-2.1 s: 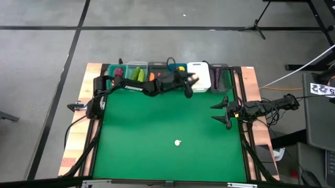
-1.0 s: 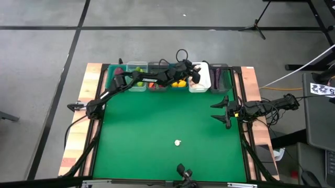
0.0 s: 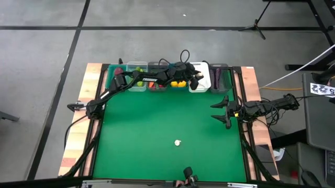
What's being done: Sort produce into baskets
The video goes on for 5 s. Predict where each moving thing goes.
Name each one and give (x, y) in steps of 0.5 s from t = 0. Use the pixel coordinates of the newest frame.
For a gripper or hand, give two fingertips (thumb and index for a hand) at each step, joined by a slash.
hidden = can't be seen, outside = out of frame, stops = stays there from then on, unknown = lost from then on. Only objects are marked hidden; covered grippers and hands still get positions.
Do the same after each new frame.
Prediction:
white garlic bulb: (177, 143) (177, 143) (177, 143) (177, 143) (177, 143) (177, 141) (176, 140) (175, 138) stops
hand on the left: (177, 182)/(187, 181) (178, 183)/(188, 182) (181, 177)/(187, 180) outside outside outside outside outside outside outside outside
robot's left gripper: (201, 73)/(204, 77) (202, 75)/(204, 79) (202, 68)/(206, 73) (207, 77)/(208, 82) (188, 123)/(185, 130) (183, 137)/(181, 145) (179, 136)/(178, 144) (180, 134)/(180, 142) (180, 133)/(180, 141) stops

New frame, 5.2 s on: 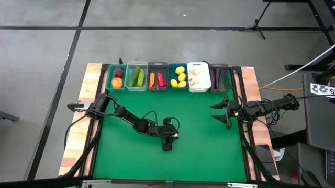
white garlic bulb: (175, 135) (184, 112) (192, 92) (196, 87) (200, 82) stops
robot's left gripper: (178, 134)/(178, 139) (187, 122)/(187, 126) (196, 87)/(198, 90) (203, 78)/(205, 81) (201, 75)/(205, 80) (206, 76)/(210, 85) (178, 76)/(180, 88) (137, 92)/(139, 102) (131, 104)/(130, 113) (128, 107)/(127, 116) (128, 109)/(127, 119)
robot's right gripper: (211, 116)/(211, 108) (211, 116)/(211, 108) (211, 116)/(211, 108) (211, 116)/(211, 108) (211, 116)/(211, 108) (211, 116)/(211, 108) (216, 117)/(213, 108) (218, 110)/(217, 101) (217, 110)/(216, 101) (213, 112)/(213, 103) (213, 118)/(211, 109)

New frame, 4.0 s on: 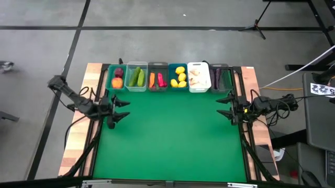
robot's left gripper: (131, 104)/(130, 113) (128, 107)/(127, 116) (128, 109)/(127, 119) (126, 121)/(120, 131) (122, 123)/(115, 134) (129, 115)/(123, 125) (130, 113)/(125, 124) stops
robot's right gripper: (217, 110)/(216, 101) (213, 112)/(213, 103) (213, 118)/(211, 109) (212, 118)/(211, 108) (213, 119)/(211, 110) (211, 112)/(211, 103) (210, 114)/(209, 105) stops

